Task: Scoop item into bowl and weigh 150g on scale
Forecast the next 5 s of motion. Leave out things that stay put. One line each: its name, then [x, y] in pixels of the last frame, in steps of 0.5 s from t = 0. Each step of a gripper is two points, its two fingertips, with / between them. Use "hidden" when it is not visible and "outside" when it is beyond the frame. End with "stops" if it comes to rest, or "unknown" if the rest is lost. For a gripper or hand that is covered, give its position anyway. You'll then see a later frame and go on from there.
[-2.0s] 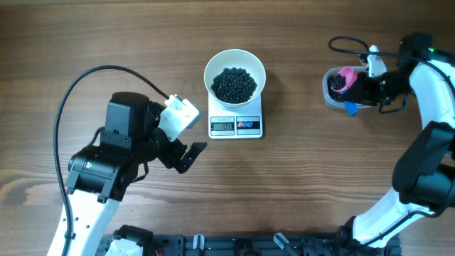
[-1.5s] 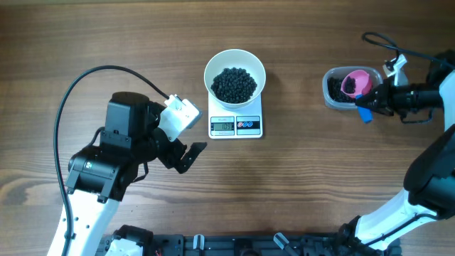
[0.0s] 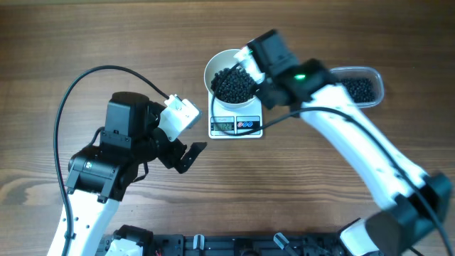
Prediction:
pink scoop with blue handle: [259, 70] [382, 96] [384, 70] [368, 61] [345, 75] [357, 88] [353, 91] stops
robot's right gripper: [271, 79]/[271, 79] [371, 111]/[372, 111] [372, 84]/[373, 84] [340, 74]/[340, 74] [353, 91]/[353, 92] [360, 97]/[360, 97] [347, 91]/[348, 96] [354, 79]/[359, 106] [377, 110]/[377, 148] [341, 105]/[334, 129] [342, 106]/[341, 109]

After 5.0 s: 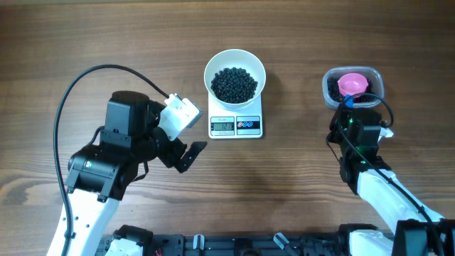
pink scoop with blue handle: [352, 89] [348, 94] [359, 96] [357, 77] [357, 57] [367, 66] [366, 88] [358, 90] [350, 90] [359, 89] [367, 85]
robot's right gripper: [342, 106]/[341, 109] [342, 110]/[342, 111] [364, 104]/[364, 105] [349, 90]/[349, 91] [360, 63]/[361, 63] [383, 88]/[384, 88] [366, 91]/[367, 90] [354, 91]/[355, 91] [351, 94]/[352, 94] [363, 95]/[364, 95] [393, 100]/[393, 101]

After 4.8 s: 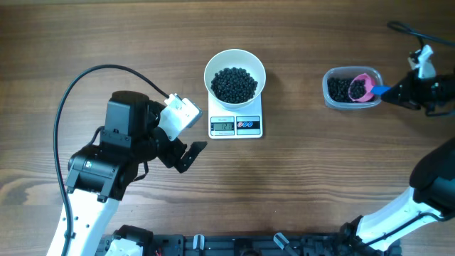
pink scoop with blue handle: [367, 88] [368, 81] [312, 58] [287, 39] [261, 19] [250, 11] [253, 28] [256, 45] [250, 56] [300, 62] [346, 73]
robot's right gripper: [383, 97]/[384, 97] [388, 94]/[389, 95] [333, 71]/[334, 71] [281, 9]/[281, 9] [276, 24]/[276, 25] [276, 25]/[276, 26] [276, 28]/[276, 28] [270, 69]/[270, 69] [267, 68]/[268, 67] [256, 77]/[257, 76] [361, 84]/[362, 84]

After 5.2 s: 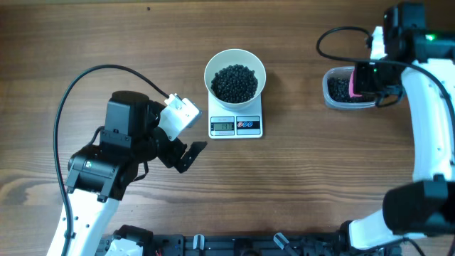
pink scoop with blue handle: [357, 83] [349, 85] [341, 85] [352, 87] [343, 75] [294, 49] [279, 49] [264, 50] [252, 49] stops
robot's right gripper: [362, 89]/[363, 89] [350, 84]/[351, 84] [343, 89]/[344, 89] [365, 93]/[365, 93] [366, 82]/[366, 83] [290, 64]/[291, 65] [267, 66]/[268, 66] [264, 63]/[265, 63] stops

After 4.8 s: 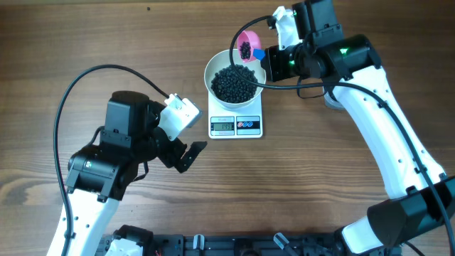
pink scoop with blue handle: [252, 48] [251, 49] [252, 51] [252, 56] [251, 56] [252, 54] [250, 43] [273, 20] [324, 24] [353, 62] hidden
robot's right gripper: [263, 62]/[264, 62] [262, 64]/[263, 64] [265, 66]/[266, 66] [261, 64]/[262, 64] [262, 69]/[263, 69] [261, 68]/[262, 68] [254, 61]/[255, 61] [286, 31]/[287, 31] [337, 38]/[338, 39] [368, 75]/[369, 75] [359, 84]/[361, 85]

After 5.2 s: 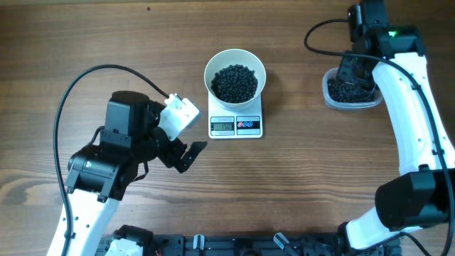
pink scoop with blue handle: hidden hidden hidden hidden [294, 101] [294, 101] [294, 110] [296, 123] stops
robot's right gripper: [360, 79]/[362, 80] [361, 74]/[361, 75] [366, 137]/[366, 137] [303, 117]/[303, 118] [298, 113]/[298, 113] [298, 113]/[298, 114] [296, 121]/[300, 130] [297, 136]/[303, 168] [339, 79]/[340, 101] [308, 93]/[313, 120] [296, 124]/[314, 134]

